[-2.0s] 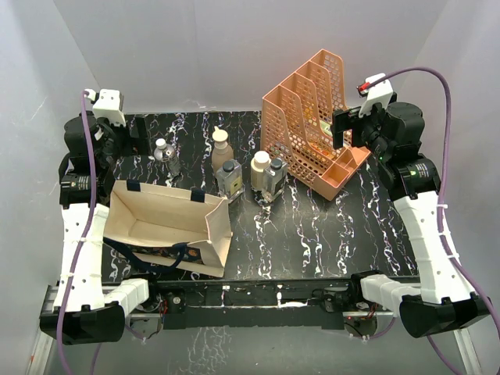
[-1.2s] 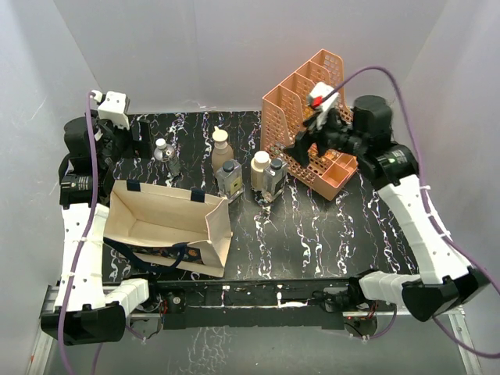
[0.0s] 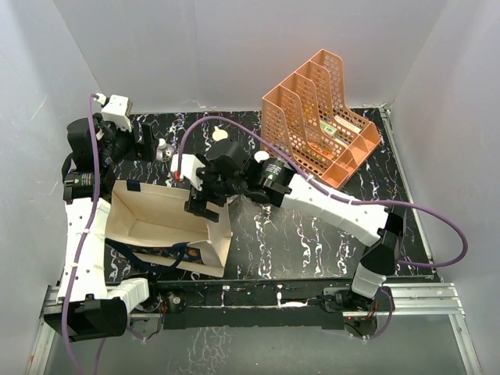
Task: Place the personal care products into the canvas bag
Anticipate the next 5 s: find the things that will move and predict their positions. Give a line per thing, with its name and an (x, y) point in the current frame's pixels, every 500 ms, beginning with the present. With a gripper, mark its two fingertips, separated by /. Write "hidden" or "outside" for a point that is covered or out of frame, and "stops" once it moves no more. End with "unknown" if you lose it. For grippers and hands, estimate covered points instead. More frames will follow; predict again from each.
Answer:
beige canvas bag: (168, 228) (170, 230) (175, 230) (175, 230) (175, 230) (175, 230) (175, 230) (175, 230) (179, 230) (199, 227) (218, 225)
robot's right gripper: (194, 214)/(199, 182) (214, 222)/(217, 188) (253, 199)/(261, 166) (245, 209)/(249, 175) (211, 222)/(215, 191) (238, 202)/(244, 174) (246, 203)/(253, 174) (220, 218)/(225, 194) (223, 228)/(229, 208) (231, 214)/(235, 205) (266, 201)/(267, 198)

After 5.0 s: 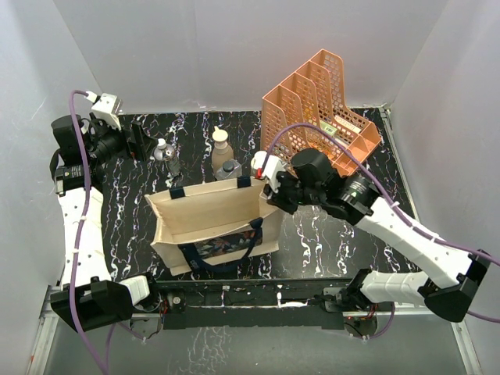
beige canvas bag: (218, 225) (265, 221) (276, 219) (289, 218) (303, 217) (317, 216) (322, 218) (324, 217) stops
robot's left gripper: (131, 132)/(157, 140) (135, 135)/(160, 142) (160, 139)/(183, 152) (190, 166)/(203, 186) (210, 198)/(214, 215) (243, 213)/(243, 216) (255, 202)/(256, 207) (231, 175)/(236, 188) (189, 148)/(203, 163) (183, 147)/(199, 161) (182, 147)/(198, 161)
robot's right gripper: (267, 200)/(268, 198) (325, 191)/(326, 188) (339, 183)/(342, 179) (325, 174)/(338, 159) (334, 178)/(336, 177) (374, 182)/(376, 181) (389, 179)/(394, 178) (347, 145)/(376, 127) (266, 165)/(283, 142) (264, 171)/(281, 148) (265, 179)/(282, 158)

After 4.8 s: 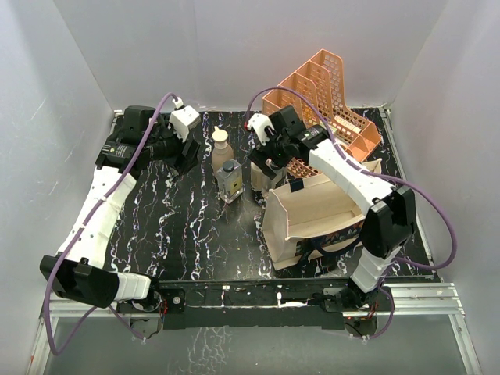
clear square bottle with dark cap: (273, 180) (273, 180) (274, 176) (274, 173) (275, 167) (279, 159) (278, 159) (260, 180) (238, 215) (231, 233) (230, 236)
robot's left gripper: (183, 147)/(198, 161) (180, 147)/(197, 161) (179, 147)/(196, 161) (174, 144)/(192, 158) (175, 145)/(192, 158) (181, 144)/(197, 156) (185, 143)/(201, 156) (184, 146)/(201, 158) (165, 140)/(187, 146) (161, 136)/(183, 142) (159, 135)/(182, 140)
robot's right gripper: (265, 173)/(282, 151) (266, 181)/(282, 162) (267, 180)/(281, 163) (271, 178)/(284, 160) (273, 165)/(287, 145) (277, 153)/(291, 130) (277, 152)/(292, 129) (253, 171)/(263, 147) (232, 212)/(234, 189) (229, 233)/(228, 210) (223, 236)/(222, 212)

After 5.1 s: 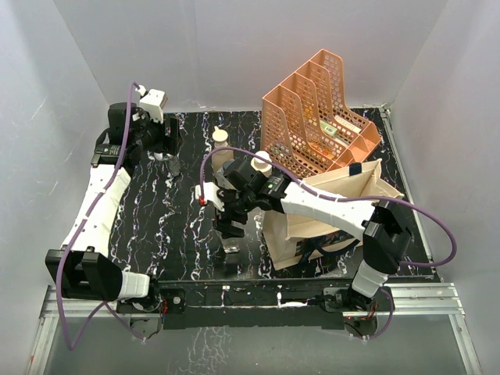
clear square bottle with dark cap: (230, 236) (230, 237) (230, 237) (230, 237) (231, 237) (240, 218) (262, 183) (291, 184) (319, 185) (324, 196) (315, 205)
robot's left gripper: (160, 134)/(182, 140) (161, 134)/(183, 140) (162, 134)/(183, 141) (162, 135)/(184, 142) (161, 136)/(183, 143) (167, 139)/(187, 147) (176, 142)/(195, 152) (205, 148)/(218, 163) (238, 159)/(243, 179) (267, 184)/(268, 200) (275, 194)/(275, 195)
robot's right gripper: (222, 236)/(221, 212) (224, 241)/(224, 215) (224, 240)/(225, 214) (225, 241)/(227, 215) (225, 239)/(227, 215) (231, 222)/(231, 198) (270, 177)/(272, 147) (312, 168)/(324, 137) (324, 185)/(335, 155) (317, 201)/(324, 173) (308, 215)/(311, 189)

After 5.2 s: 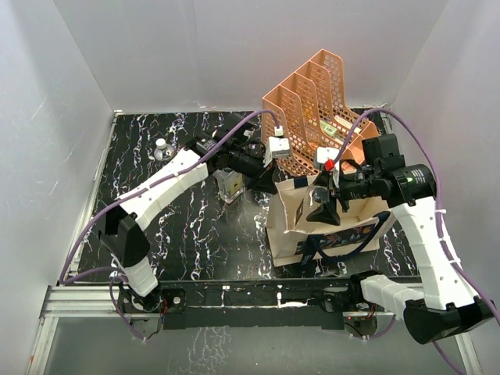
clear square bottle with dark cap: (311, 206) (302, 212) (299, 216) (295, 220) (293, 224) (290, 228) (288, 232) (287, 235) stops
robot's left gripper: (276, 191)/(276, 192) (279, 191)/(279, 192) (279, 192)/(279, 193) (275, 195)/(274, 200) (268, 198)/(268, 203) (266, 203)/(266, 207) (264, 204)/(265, 209) (260, 205)/(260, 210) (252, 197)/(252, 203) (237, 180)/(238, 187) (217, 161)/(223, 172)
robot's right gripper: (305, 217)/(307, 190) (298, 225)/(296, 200) (294, 226)/(293, 202) (291, 233)/(287, 210) (286, 236)/(283, 213) (282, 236)/(280, 213) (282, 241)/(280, 219) (282, 242)/(279, 220) (281, 243)/(278, 215) (282, 231)/(280, 200) (288, 192)/(295, 159)

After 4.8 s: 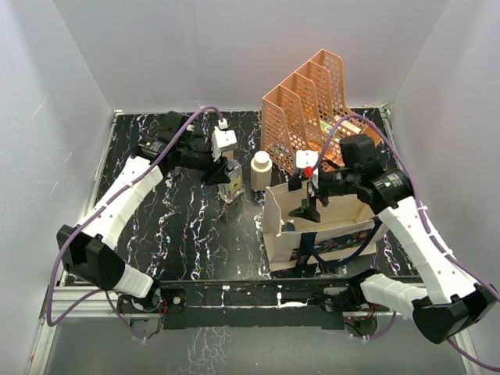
robot's left gripper: (228, 172)/(231, 180) (193, 140)/(208, 156) (171, 132)/(195, 149) (176, 138)/(198, 155) (179, 140)/(200, 158) stops
robot's right gripper: (287, 213)/(289, 180) (272, 164)/(285, 136) (248, 163)/(264, 140) (249, 165)/(266, 144) (252, 164)/(269, 145) (252, 164)/(267, 147) (254, 167)/(266, 153) (255, 164)/(263, 154) (256, 164)/(265, 153) stops

